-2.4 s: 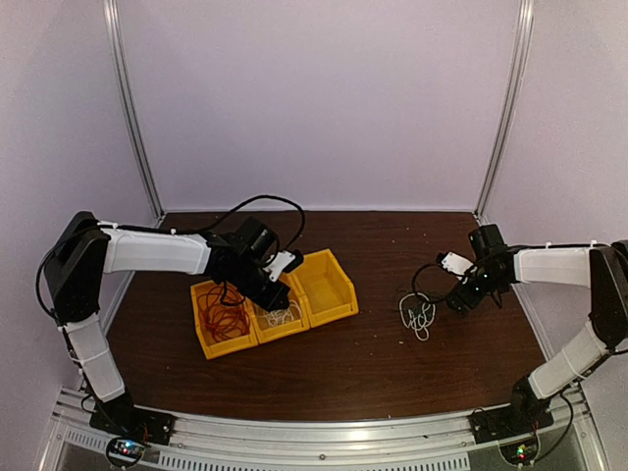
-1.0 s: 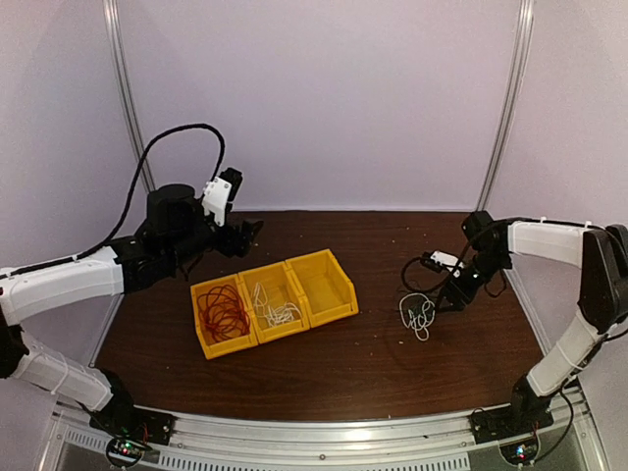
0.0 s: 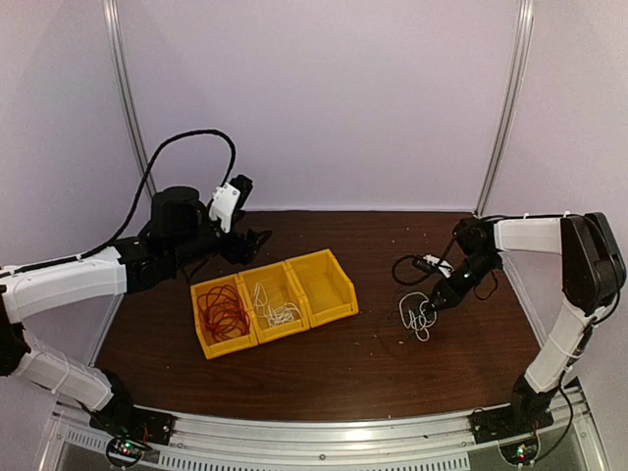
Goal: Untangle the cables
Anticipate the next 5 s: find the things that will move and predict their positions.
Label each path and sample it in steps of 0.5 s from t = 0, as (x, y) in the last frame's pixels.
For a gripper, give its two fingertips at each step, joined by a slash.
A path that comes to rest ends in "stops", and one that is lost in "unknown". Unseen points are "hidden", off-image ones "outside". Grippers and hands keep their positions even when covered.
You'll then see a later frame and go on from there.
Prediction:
white cable: (417, 314) (408, 312) (391, 290) (411, 334) (439, 352) (442, 353) (442, 353) (438, 340) (431, 313) (430, 276) (434, 228)
thin dark green cable: (416, 308) (411, 314) (382, 334) (407, 352) (426, 351) (428, 350) (428, 350) (424, 351) (416, 351) (412, 352) (411, 354)
robot's left gripper: (245, 214)/(271, 233) (281, 241)/(296, 266) (337, 242)/(352, 280) (363, 273)/(381, 297) (388, 311)/(399, 334) (395, 327)/(402, 350) (381, 329)/(389, 352) (379, 328)/(389, 351) (402, 272)/(421, 298) (438, 287)/(440, 291) (447, 277)/(447, 277)
robot's right gripper: (428, 310)/(429, 310) (427, 294)/(427, 294) (416, 245)/(416, 244) (418, 280)/(417, 278) (439, 308)/(437, 297) (476, 345)/(475, 326) (457, 342)/(453, 325) (454, 340)/(454, 338) (439, 277)/(439, 277) (439, 242)/(439, 242) (447, 196)/(447, 196)

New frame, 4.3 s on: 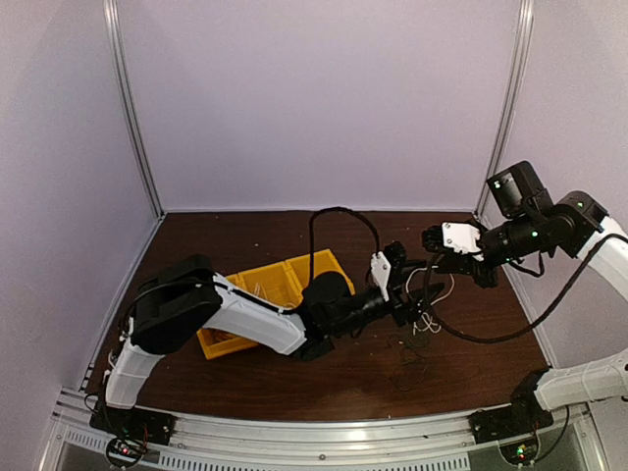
white cable: (428, 299) (432, 251) (437, 202) (465, 175) (471, 123) (503, 110) (476, 173) (435, 234) (421, 248) (399, 254) (376, 260)
thin dark green cable: (412, 351) (411, 353) (410, 355) (413, 354) (414, 347) (408, 348) (386, 356) (368, 360) (364, 360) stops
robot's left gripper: (427, 264)/(443, 286) (446, 284)/(446, 284) (433, 322)/(436, 327) (425, 339)/(426, 341) (421, 345)/(421, 345) (415, 346)/(415, 346) (393, 344)/(396, 350) (391, 302)/(401, 319) (411, 262)/(429, 280) (426, 271)/(426, 272) (396, 245)/(396, 245)
robot's right gripper: (437, 270)/(437, 270) (441, 220)/(441, 220) (457, 150)/(457, 150) (484, 95)/(484, 95) (485, 44)/(485, 43) outside (517, 35)/(517, 35) (457, 193)/(457, 193) (450, 198)/(450, 198) (449, 200)/(449, 200) (431, 250)/(436, 232)

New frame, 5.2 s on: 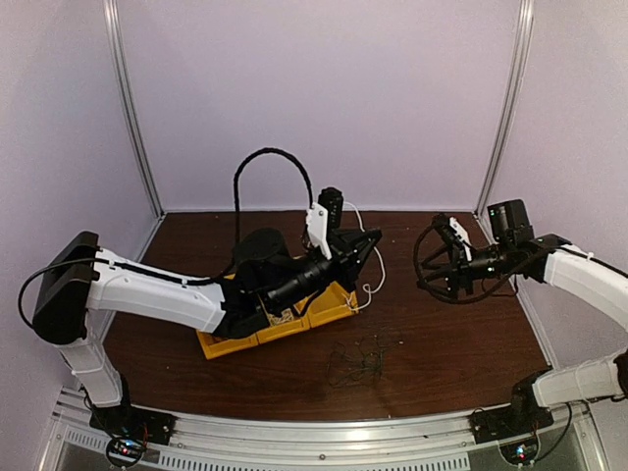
white cable: (365, 263) (357, 267) (350, 271) (297, 242) (211, 189) (142, 150) (74, 108) (160, 156) (233, 214) (251, 239) (270, 261)
thin dark green cable: (360, 361) (361, 359) (362, 358) (367, 351) (377, 340) (384, 336) (386, 333) stops
robot's left gripper: (380, 234)/(380, 234) (364, 241)/(364, 241) (360, 242)/(360, 242) (326, 181)/(326, 181) (177, 80)/(177, 80) (133, 60)/(133, 60) (88, 19)/(88, 19) (194, 60)/(194, 60) (259, 163)/(259, 163) (281, 214)/(281, 214) (298, 237)/(298, 237)
robot's right gripper: (417, 285)/(421, 266) (389, 333)/(390, 318) (384, 335)/(384, 334) (399, 321)/(399, 321) (410, 313)/(410, 313) (418, 307)/(418, 307) (420, 305)/(420, 305) (417, 300)/(424, 290) (423, 280)/(431, 263) (422, 291)/(432, 273) (420, 295)/(428, 277)

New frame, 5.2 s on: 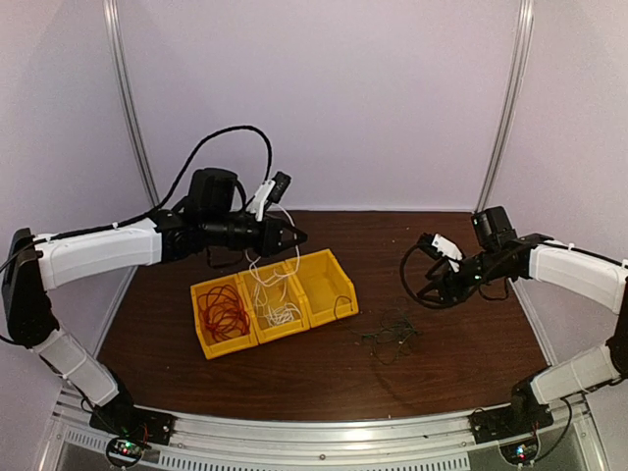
white cable: (275, 265) (284, 279) (292, 293) (296, 291) (299, 288) (297, 275) (296, 265) (296, 259) (299, 260) (302, 262) (307, 257)
robot's left gripper: (305, 238)/(305, 238) (316, 275)/(316, 275) (330, 284)/(330, 284) (336, 278)/(336, 279) (331, 262)/(335, 269) (320, 240)/(329, 241) (319, 215)/(325, 212) (319, 208)/(324, 205) (320, 208)/(325, 205) (327, 211)/(332, 206) (320, 216)/(329, 213)
robot's right gripper: (419, 296)/(427, 277) (416, 290)/(423, 271) (365, 224)/(367, 213) (335, 226)/(333, 224) (340, 260)/(337, 255) (352, 267)/(353, 258) (332, 260)/(331, 251) (320, 248)/(315, 245) (315, 248)/(312, 247) (307, 253)/(304, 251) (324, 240)/(324, 240)

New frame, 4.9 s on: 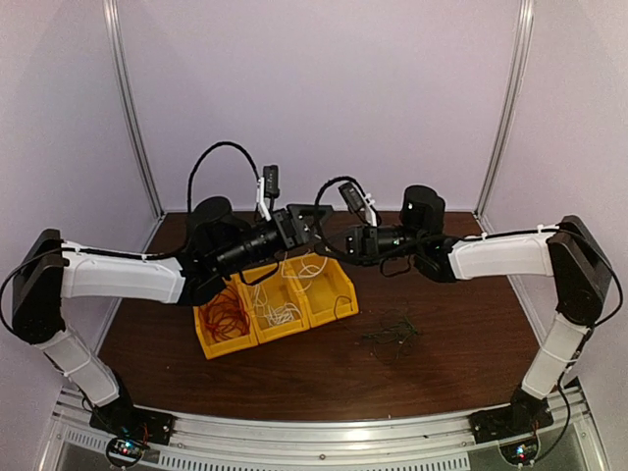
white cable: (304, 263) (318, 229) (286, 236) (263, 251) (264, 280) (265, 294) (267, 296) (269, 298) (269, 299) (272, 302) (274, 303)
robot's left gripper: (324, 214)/(332, 210) (290, 280)/(299, 287) (183, 227)/(209, 230) (149, 233)/(176, 233) (145, 229)/(173, 230) (144, 229)/(172, 230) (179, 248)/(201, 249) (217, 255)/(234, 255) (246, 262)/(264, 266) (265, 280)/(279, 296) (260, 289)/(263, 294)
robot's right gripper: (317, 247)/(317, 247) (331, 210)/(331, 210) (292, 202)/(292, 202) (277, 226)/(277, 226) (274, 265)/(274, 265) (273, 294)/(273, 294) (273, 304)/(281, 291) (336, 266)/(343, 246) (395, 292)/(402, 274) (396, 287)/(401, 268) (396, 287)/(401, 268)

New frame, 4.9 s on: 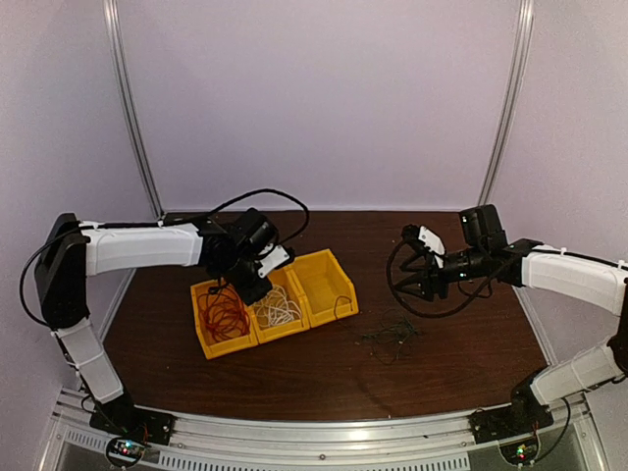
thin dark green cable: (389, 332) (389, 332) (389, 332) (389, 332) (389, 332) (389, 332) (389, 332) (389, 332) (389, 332) (390, 330) (393, 319)
robot's left gripper: (258, 288)/(263, 295) (278, 289)/(278, 289) (284, 303)/(284, 303) (281, 299)/(284, 301) (266, 262)/(278, 274) (236, 214)/(259, 224) (222, 201)/(245, 208) (224, 201)/(246, 208) (223, 201)/(246, 208) (246, 210)/(262, 221) (320, 244)/(336, 268)
robot's right gripper: (396, 287)/(401, 268) (396, 287)/(401, 268) (396, 288)/(401, 269) (396, 291)/(401, 272) (397, 286)/(401, 268) (364, 324)/(364, 308) (355, 334)/(357, 319) (349, 338)/(351, 324) (343, 332)/(344, 330) (354, 276)/(354, 276) (373, 235)/(373, 235)

